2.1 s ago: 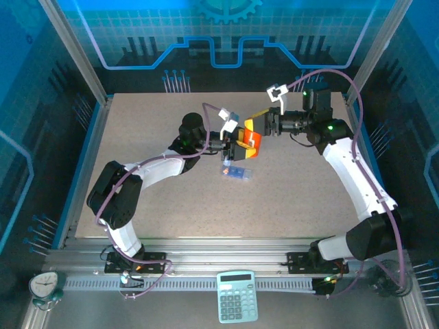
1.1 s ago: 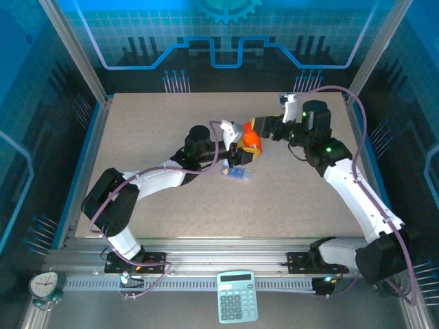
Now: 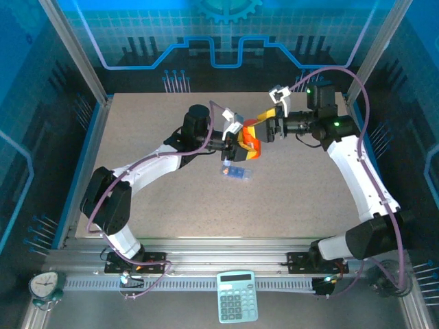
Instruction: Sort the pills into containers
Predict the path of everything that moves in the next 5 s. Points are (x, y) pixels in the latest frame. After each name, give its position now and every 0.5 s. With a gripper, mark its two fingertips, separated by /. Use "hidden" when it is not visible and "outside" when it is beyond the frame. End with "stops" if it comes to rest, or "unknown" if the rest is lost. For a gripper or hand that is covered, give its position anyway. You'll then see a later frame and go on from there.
orange pill bottle: (252, 138) (252, 140) (252, 142) (251, 143) (263, 146) (279, 151) (284, 157) (280, 163) (279, 165) stops
robot's left gripper: (254, 143)/(255, 152) (255, 144)/(255, 153) (254, 146)/(254, 155) (254, 146)/(254, 157) (247, 145)/(250, 164) (226, 134)/(240, 154) (215, 125)/(234, 141) (211, 121)/(231, 138) (210, 121)/(230, 137) (209, 119)/(230, 136) (199, 116)/(222, 127)
robot's right gripper: (249, 129)/(257, 119) (244, 132)/(250, 125) (243, 132)/(248, 127) (246, 132)/(252, 127) (261, 132)/(269, 131) (278, 140)/(287, 140) (282, 147)/(292, 147) (276, 152)/(287, 152) (272, 155)/(287, 156) (269, 144)/(288, 144) (242, 138)/(258, 134)

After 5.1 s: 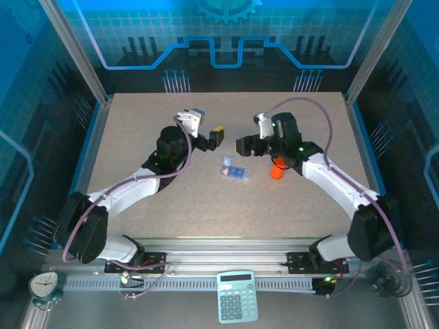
robot's left gripper: (197, 116)/(220, 126) (187, 114)/(209, 117) (199, 124)/(199, 124) (206, 130)/(206, 130) (217, 136)/(217, 136) (223, 142)/(223, 142) (228, 149)/(228, 149) (228, 154)/(228, 154) (225, 162)/(225, 162) (225, 170)/(225, 170) (225, 172)/(225, 172)
robot's right gripper: (237, 144)/(252, 140) (229, 158)/(244, 153) (233, 164)/(248, 157) (236, 169)/(251, 163) (239, 170)/(253, 164) (238, 171)/(252, 166) stops

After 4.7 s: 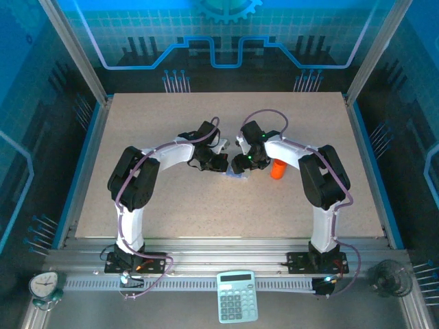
robot's left gripper: (226, 171)/(226, 171) (225, 172)/(225, 172) (224, 172)/(224, 172) (224, 172)/(224, 172) (225, 170)/(225, 170) (218, 134)/(218, 134) (190, 139)/(203, 140) (165, 147)/(189, 149) (148, 147)/(173, 149) (143, 149)/(168, 150) (143, 154)/(167, 155)
robot's right gripper: (237, 171)/(251, 167) (237, 171)/(251, 167) (237, 171)/(251, 167) (237, 171)/(250, 167) (237, 170)/(250, 166) (235, 147)/(250, 143) (261, 138)/(280, 137) (286, 140)/(308, 143) (297, 139)/(321, 144) (299, 150)/(323, 153) (290, 159)/(314, 159)

